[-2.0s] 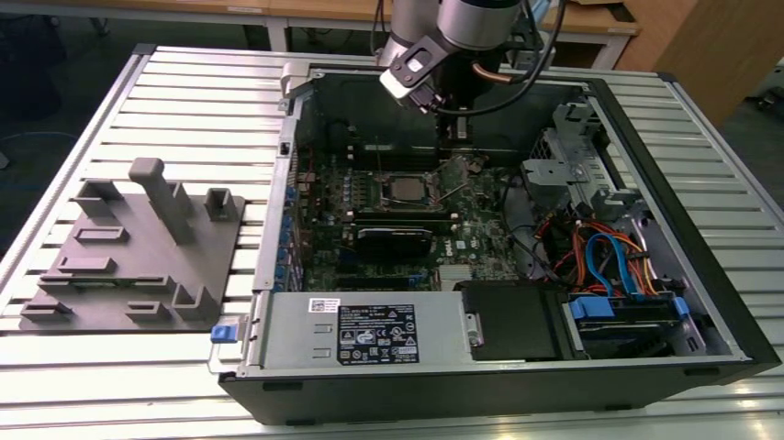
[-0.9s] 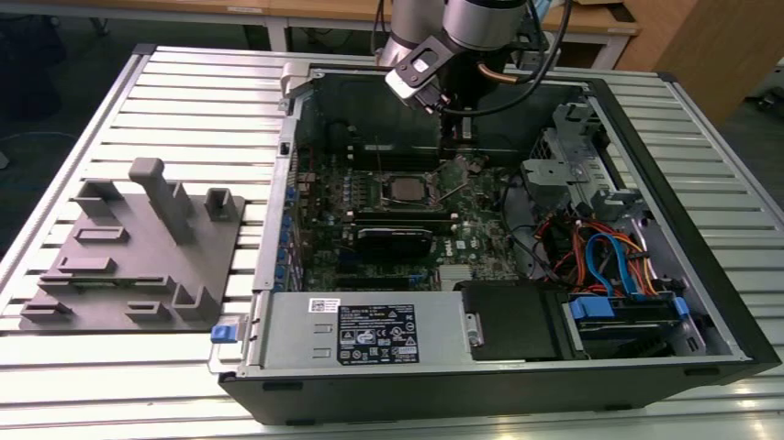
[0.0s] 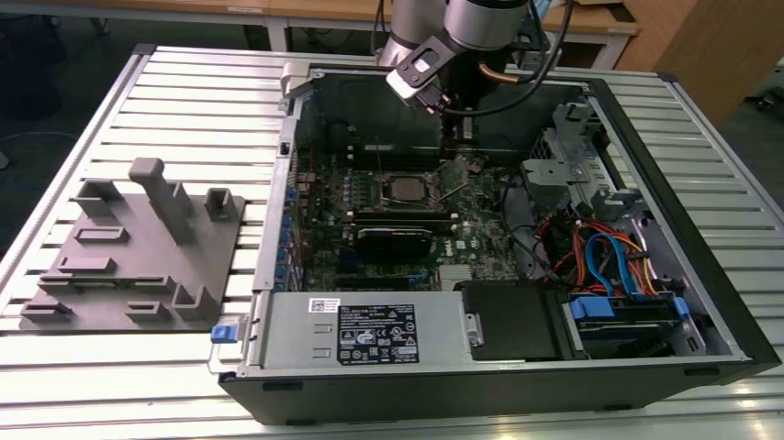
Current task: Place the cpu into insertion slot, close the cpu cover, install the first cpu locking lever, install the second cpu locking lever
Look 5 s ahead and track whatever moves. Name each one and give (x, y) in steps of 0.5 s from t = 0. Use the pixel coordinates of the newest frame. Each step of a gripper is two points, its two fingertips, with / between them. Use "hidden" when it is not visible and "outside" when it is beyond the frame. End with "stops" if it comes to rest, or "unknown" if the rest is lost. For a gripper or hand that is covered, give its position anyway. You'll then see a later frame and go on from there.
gripper: (444, 165)/(444, 165) (451, 165)/(451, 165) (455, 165)/(455, 165) (460, 166)/(460, 166) (466, 167)/(466, 167) (468, 167)/(468, 167) (468, 167)/(468, 167) (469, 167)/(469, 167) (470, 167)/(470, 167) stops

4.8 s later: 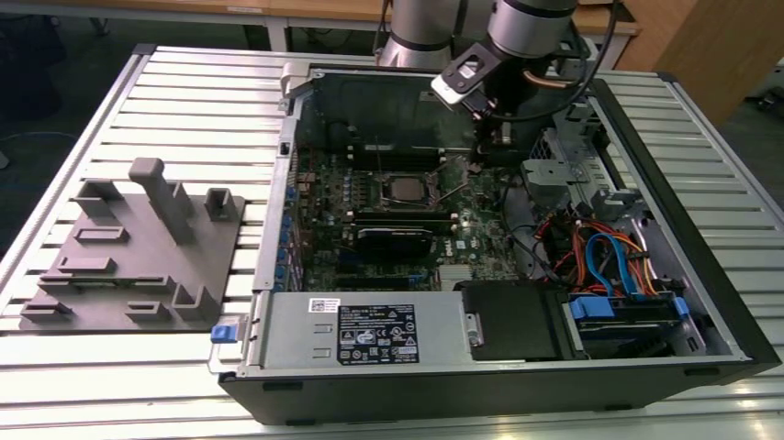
gripper: (474, 168)/(474, 167) (476, 168)/(476, 168) (477, 170)/(477, 170) (477, 172)/(476, 172) (476, 175)/(476, 175) (475, 178)/(475, 178) (471, 179)/(471, 179) (471, 179)/(471, 179) (471, 179)/(471, 179) (467, 179)/(467, 179) (462, 179)/(462, 179)

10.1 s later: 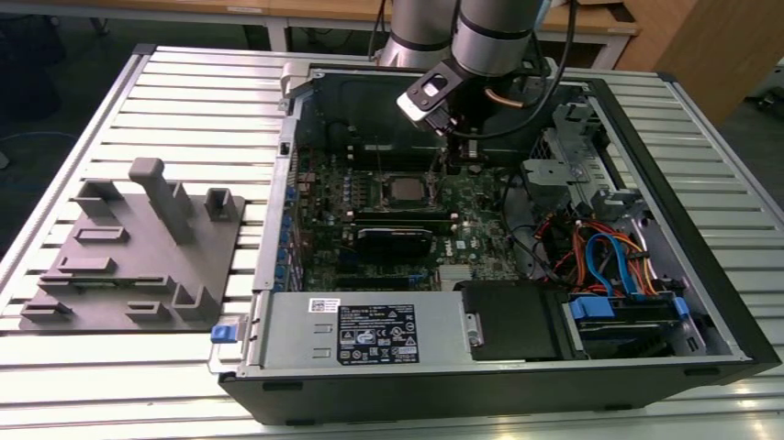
metal CPU socket cover: (434, 170) (434, 170) (433, 170) (432, 170) (431, 170) (431, 170) (431, 170) (424, 174) (411, 186) stops

